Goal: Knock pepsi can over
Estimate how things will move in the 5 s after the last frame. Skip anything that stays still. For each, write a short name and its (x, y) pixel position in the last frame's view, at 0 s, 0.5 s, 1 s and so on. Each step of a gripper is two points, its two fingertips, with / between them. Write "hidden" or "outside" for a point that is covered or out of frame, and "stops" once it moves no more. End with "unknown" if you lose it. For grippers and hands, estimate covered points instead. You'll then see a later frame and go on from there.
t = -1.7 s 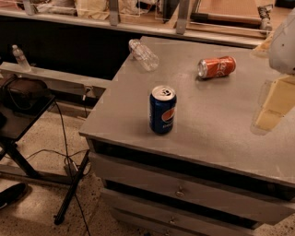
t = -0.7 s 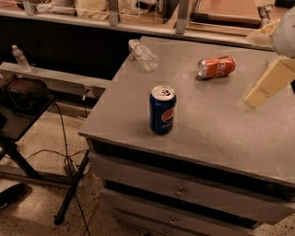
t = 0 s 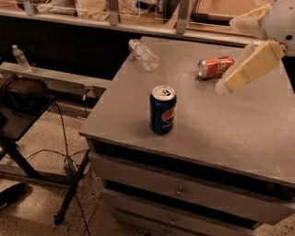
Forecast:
robot gripper with yellow fingers: (219, 89)/(231, 24) (214, 102)/(221, 37) (189, 114)/(197, 47) (155, 118)/(168, 51) (130, 106)/(153, 50) (128, 110)/(151, 56) (134, 109)/(155, 55) (142, 107)/(162, 53) (148, 112)/(165, 57) (154, 119)/(168, 64) (157, 130)/(168, 76)

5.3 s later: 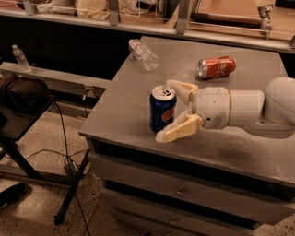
blue Pepsi can: (162, 110) (162, 110) (162, 110) (162, 110) (162, 110) (164, 109) (165, 109) (176, 86) (179, 64) (181, 49) (184, 46)
robot gripper with yellow fingers: (159, 137)/(169, 83) (156, 140)/(167, 88) (153, 143)/(164, 91) (150, 142)/(161, 94) (147, 141)/(158, 96) (148, 132)/(157, 100) (150, 124)/(157, 103) (162, 103)/(167, 82) (165, 83)/(170, 61) (166, 68)/(172, 47) (171, 67)/(174, 45)

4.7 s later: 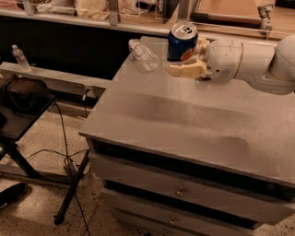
blue Pepsi can: (182, 48) (185, 45) (190, 54) (196, 68) (202, 83) (197, 94) (191, 105) (187, 112) (184, 109) (180, 101) (181, 100)
robot gripper with yellow fingers: (167, 67)/(172, 46) (172, 67)/(175, 45) (182, 75)/(181, 53) (193, 88)/(189, 66) (205, 101)/(197, 79) (202, 111)/(194, 88) (199, 121)/(192, 97) (199, 131)/(189, 99) (204, 140)/(184, 91) (212, 146)/(184, 85) (220, 146)/(191, 83)

